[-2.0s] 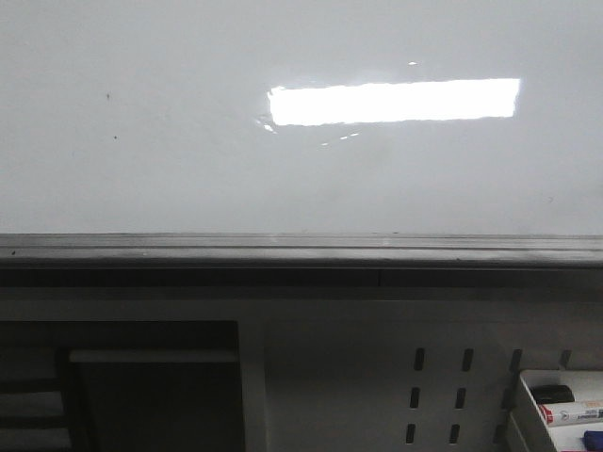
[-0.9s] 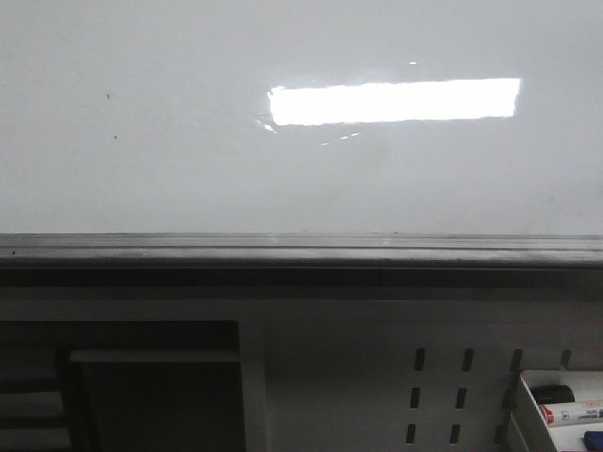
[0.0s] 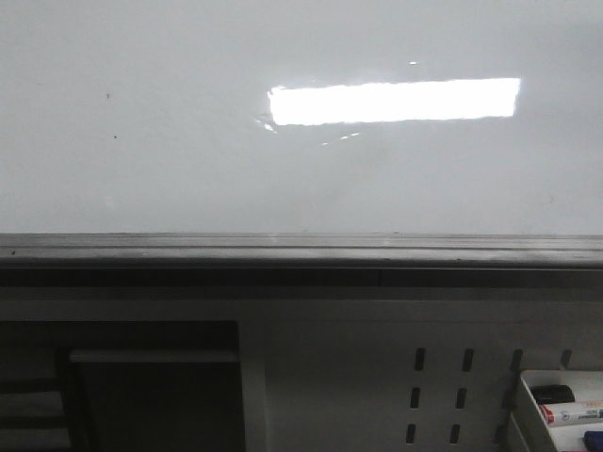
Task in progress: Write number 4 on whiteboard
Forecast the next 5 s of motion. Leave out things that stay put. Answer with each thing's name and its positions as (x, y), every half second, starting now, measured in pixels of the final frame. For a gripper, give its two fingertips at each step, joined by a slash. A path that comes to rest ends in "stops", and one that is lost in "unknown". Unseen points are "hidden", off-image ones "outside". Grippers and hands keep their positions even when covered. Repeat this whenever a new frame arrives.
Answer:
black marker wrapped in tape: hidden hidden hidden hidden hidden hidden hidden hidden (30, 5) (87, 23) (181, 54)
robot's left gripper: outside outside outside outside outside outside outside outside outside (165, 57)/(168, 59) (265, 87)/(265, 93)

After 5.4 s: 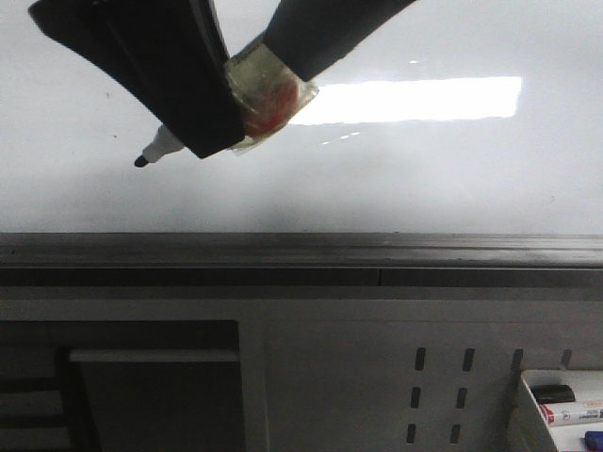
black marker wrapped in tape: (256, 79) (259, 79) (324, 49) (401, 47) (450, 44) (390, 38) (330, 32) (390, 52) (360, 58) (337, 50) (345, 33)
robot's left gripper: (260, 89)/(260, 95) (259, 88)/(258, 95) outside outside outside outside outside outside outside outside (218, 4)/(226, 22)
robot's right gripper: (310, 41)/(312, 30) (311, 37)/(311, 33) outside outside (487, 9)/(495, 10) outside outside/(367, 2) (400, 39)/(412, 41) (381, 6)/(393, 9) (366, 30)/(375, 31) outside

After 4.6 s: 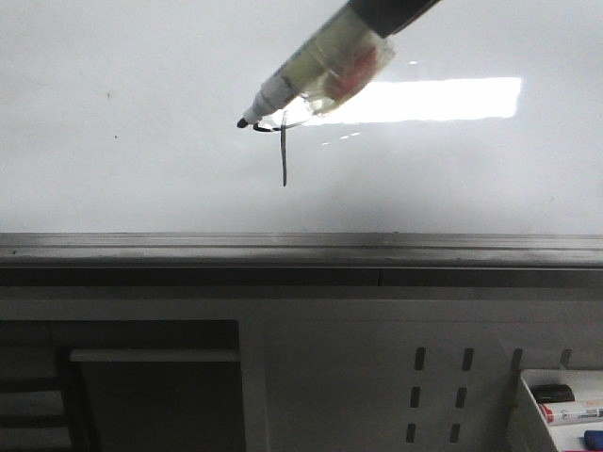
black marker wrapped in tape: (334, 47) (345, 33) (346, 33) (342, 34) (209, 31) (19, 26) hidden hidden hidden hidden hidden
robot's left gripper: outside (264, 17)/(276, 36) (336, 60)/(346, 75) (339, 68)/(342, 74) (238, 46)/(243, 50) outside outside outside outside outside outside
robot's right gripper: (387, 5)/(390, 4) outside outside outside outside outside outside outside outside outside outside

